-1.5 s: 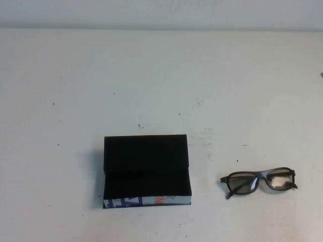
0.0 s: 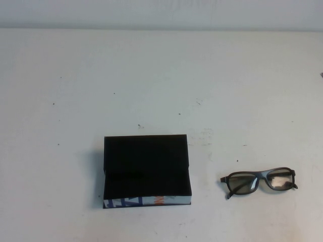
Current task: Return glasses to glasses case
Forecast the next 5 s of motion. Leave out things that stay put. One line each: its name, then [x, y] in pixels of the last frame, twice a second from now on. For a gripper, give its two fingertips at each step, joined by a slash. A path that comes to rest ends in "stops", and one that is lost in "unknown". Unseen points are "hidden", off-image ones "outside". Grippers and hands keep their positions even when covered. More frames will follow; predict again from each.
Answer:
black-framed glasses: [259, 181] [259, 181] [259, 181] [259, 181] [259, 181] [259, 181] [259, 181] [259, 181] [259, 181] [254, 177] [246, 172]
robot's right gripper: outside outside outside [293, 172]/[293, 172] [260, 186]/[260, 184] [271, 187]/[268, 166] [266, 181]/[262, 162] [262, 183]/[257, 164] [261, 187]/[256, 170] [263, 187]/[260, 179] [263, 185]/[262, 181]

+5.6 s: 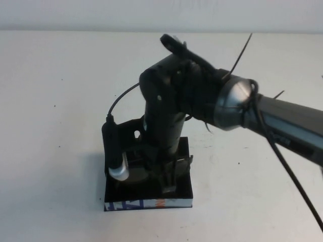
black-framed glasses: [153, 170] [148, 179] [148, 181] [147, 182] [147, 183] [149, 183] stops
robot's right gripper: [156, 170]/[155, 166] [148, 181]/[148, 177] [150, 182]/[149, 178] [149, 179]/[148, 175] [148, 185]/[148, 181] [153, 189]/[152, 185] [152, 188]/[151, 174] [161, 164]/[163, 150] [172, 132]/[172, 131] [166, 130]/[166, 130] [165, 131]/[165, 131]

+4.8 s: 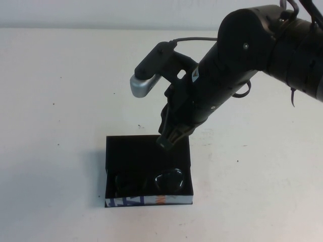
black-framed glasses: [150, 183] [150, 183] [150, 183] [151, 178] [152, 175] [154, 178] [154, 179] [154, 177] hidden hidden hidden
black glasses case with printed side: [149, 171] [149, 171] [149, 171] [151, 167] [152, 164] [154, 166] [154, 167] [153, 167] [150, 176] stops
robot's left gripper: outside outside [60, 210]/[60, 210] [138, 212]/[138, 212] [156, 201]/[156, 201] [157, 201]/[157, 201] [157, 201]/[157, 201] [157, 201]/[157, 201] [155, 199]/[155, 199] [139, 210]/[139, 210] [120, 184]/[120, 184]
robot's right gripper: [165, 131]/[165, 131] [165, 132]/[165, 132] [162, 127]/[163, 127] [172, 124]/[172, 124] [167, 120]/[167, 120] [152, 110]/[152, 110] [157, 125]/[158, 125] [151, 128]/[151, 128] [158, 161]/[158, 161] [161, 180]/[161, 180] [161, 181]/[161, 181]

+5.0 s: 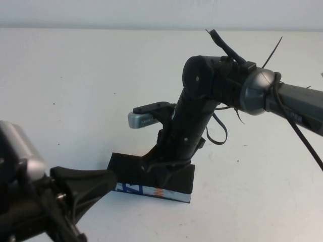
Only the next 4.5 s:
robot's left gripper: [120, 184]/[120, 184] [39, 219]/[39, 219] [5, 203]/[5, 203] [27, 209]/[27, 209] [29, 211]/[29, 211] [29, 211]/[29, 211] [29, 211]/[29, 211] [29, 211]/[29, 211] [29, 211]/[29, 211] outside
robot's right gripper: [161, 181]/[161, 181] [161, 176]/[161, 176] [200, 150]/[200, 150] [303, 219]/[303, 219] outside [315, 187]/[315, 187] outside outside stops

